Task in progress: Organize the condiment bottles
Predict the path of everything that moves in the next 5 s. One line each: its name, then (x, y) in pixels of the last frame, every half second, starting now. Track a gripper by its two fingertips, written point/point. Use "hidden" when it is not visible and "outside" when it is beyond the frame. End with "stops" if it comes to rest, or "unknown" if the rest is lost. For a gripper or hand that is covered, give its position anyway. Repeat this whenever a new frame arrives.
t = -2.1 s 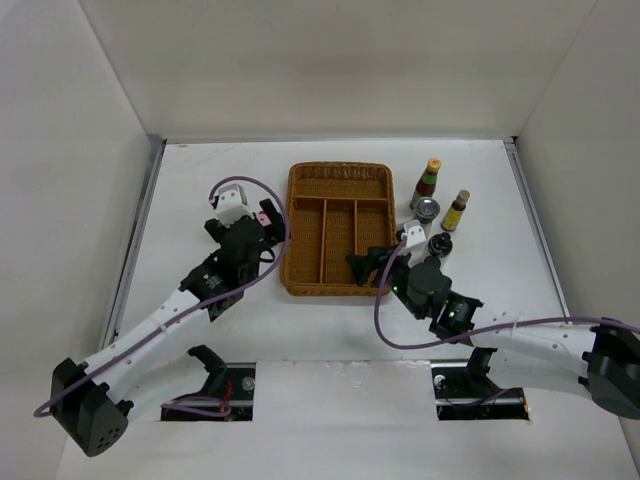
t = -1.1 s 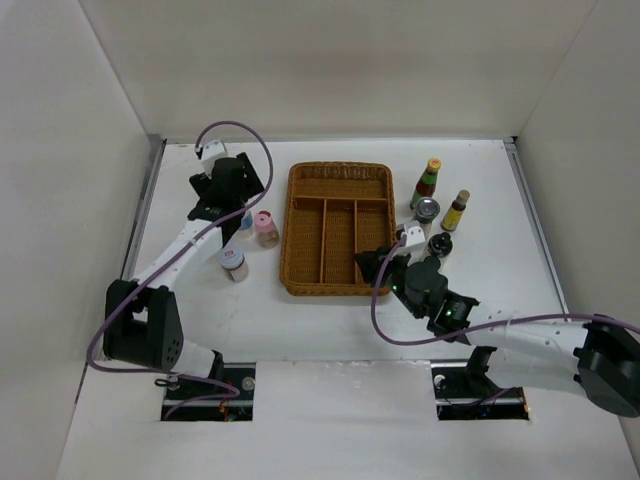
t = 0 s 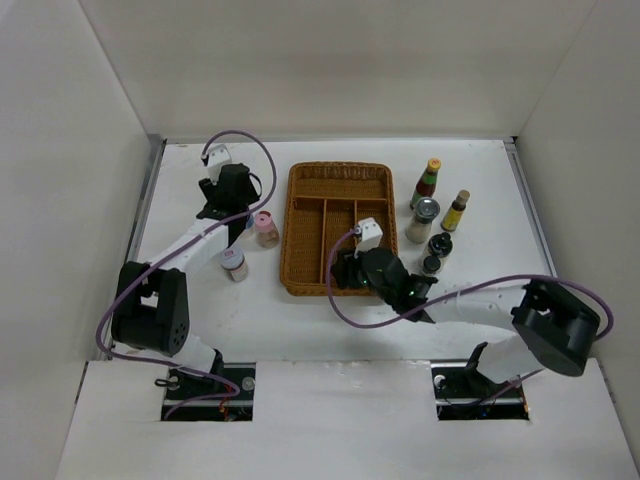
blue-label silver-lid shaker: (242, 217) (242, 202) (258, 173) (285, 170) (306, 175) (310, 178) stops
robot's left gripper: (225, 198)/(244, 190) (218, 187)/(238, 178) (234, 146)/(256, 138) (274, 145)/(294, 140) (290, 151)/(310, 147) (296, 157)/(316, 154) (293, 162)/(322, 160) (258, 161)/(293, 155) (247, 224)/(277, 218) (257, 216)/(273, 214) (291, 200)/(309, 199)
robot's right gripper: (330, 268)/(346, 261) (319, 280)/(330, 274) (330, 286)/(340, 281) (342, 287)/(352, 283) (347, 291)/(363, 286) (358, 259)/(388, 254) (367, 249)/(397, 246) (367, 249)/(397, 247) (365, 250)/(395, 248) stops

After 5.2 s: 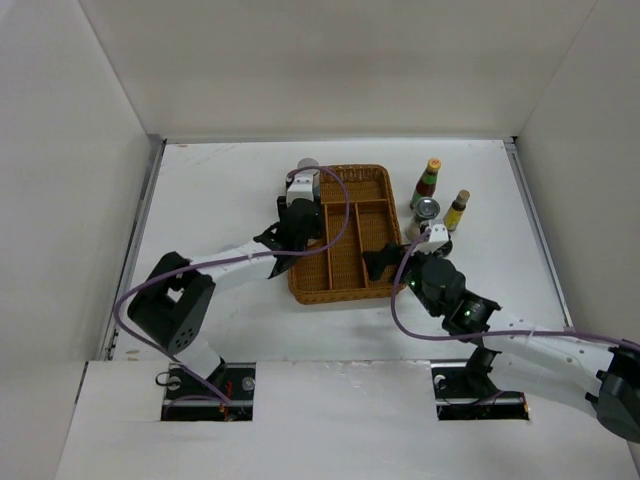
grey-top glass grinder: (422, 220) (422, 220) (422, 220) (422, 220) (422, 220) (422, 220) (422, 220) (422, 220) (419, 217) (403, 198) (364, 184)
robot's left gripper: (297, 215)/(314, 216) (264, 206)/(300, 201) (214, 260)/(247, 246) (222, 262)/(244, 253) (279, 232)/(304, 231) (297, 255)/(320, 258) (278, 229)/(314, 227) (262, 230)/(295, 227) (265, 231)/(298, 229) (263, 230)/(296, 227) (258, 232)/(291, 228)
robot's right gripper: (364, 251)/(393, 248) (363, 252)/(392, 249) (361, 253)/(390, 250) (361, 253)/(390, 249) (363, 251)/(392, 249) (385, 237)/(409, 238) (414, 200)/(445, 209) (416, 197)/(449, 203) (411, 208)/(437, 211) (410, 187)/(435, 189) (345, 162)/(369, 161)

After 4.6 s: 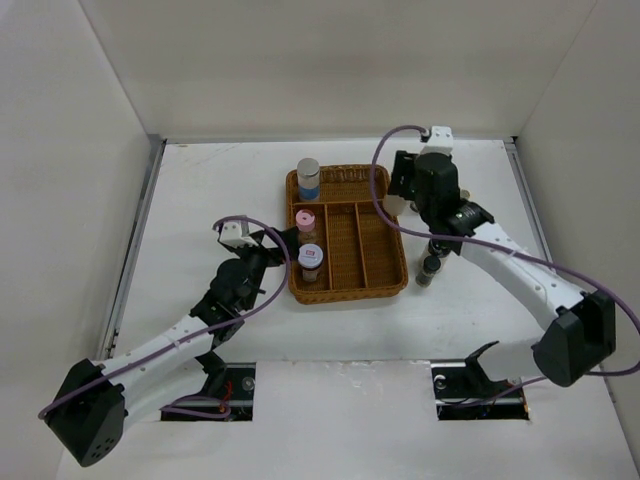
grey-top glass grinder: (399, 194) (353, 181) (344, 180) stops
green-label sauce bottle with yellow cap: (425, 185) (425, 185) (425, 185) (425, 185) (425, 185) (425, 185) (425, 185) (425, 182) (415, 168) (377, 160) (372, 172)
robot's right gripper: (393, 173)/(419, 174) (339, 164)/(363, 162) (334, 168)/(357, 166) (330, 168)/(362, 167) (414, 135)/(448, 144) (420, 165)/(444, 170) (421, 167)/(439, 170) (426, 165)/(439, 167) (413, 142)/(428, 142) (374, 139)/(388, 138) (367, 155)/(389, 155)

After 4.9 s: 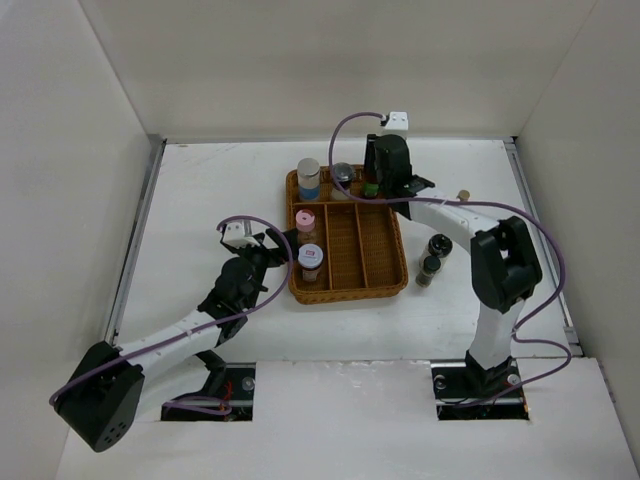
slim yellow-label bottle: (455, 211) hidden (455, 211) (455, 211) (457, 203) (429, 195) (365, 213) (342, 211) stops
robot's right gripper: (370, 154)/(386, 155) (379, 136)/(409, 139) (452, 188)/(482, 200) (451, 196)/(473, 204) (458, 194)/(469, 198) (426, 168)/(439, 171) (351, 199)/(362, 198) (337, 201)/(348, 199) (335, 195)/(353, 192) (376, 180)/(406, 181) (425, 252)/(455, 259)

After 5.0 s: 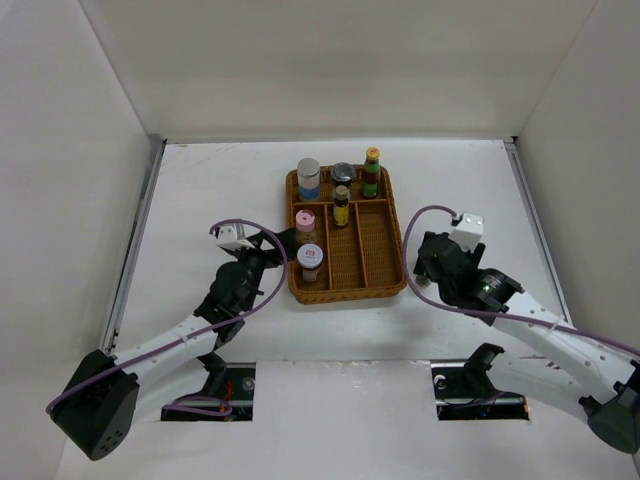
small black-cap spice jar: (428, 271) (428, 271) hidden hidden hidden hidden (343, 233) stops
white bottle with black top: hidden hidden hidden (436, 253) (436, 253) (436, 253) (436, 253) (436, 253) (414, 238) (350, 262) (345, 265)
robot's left gripper: (262, 232)/(293, 227) (264, 234)/(295, 230) (264, 235)/(294, 230) (258, 231)/(289, 225) (258, 232)/(289, 226) (258, 232)/(289, 226) (258, 232)/(289, 226) (261, 234)/(292, 229) (259, 233)/(289, 227) (240, 236)/(270, 225) (234, 244)/(264, 229)
robot's right gripper: (424, 256)/(455, 263) (418, 257)/(442, 262) (424, 252)/(441, 256) (354, 228)/(370, 226) (334, 223)/(350, 220) (333, 224)/(359, 220) (426, 205)/(461, 216) (426, 236)/(458, 245) (409, 228)/(434, 231) (339, 254)/(362, 248) (329, 256)/(360, 247)

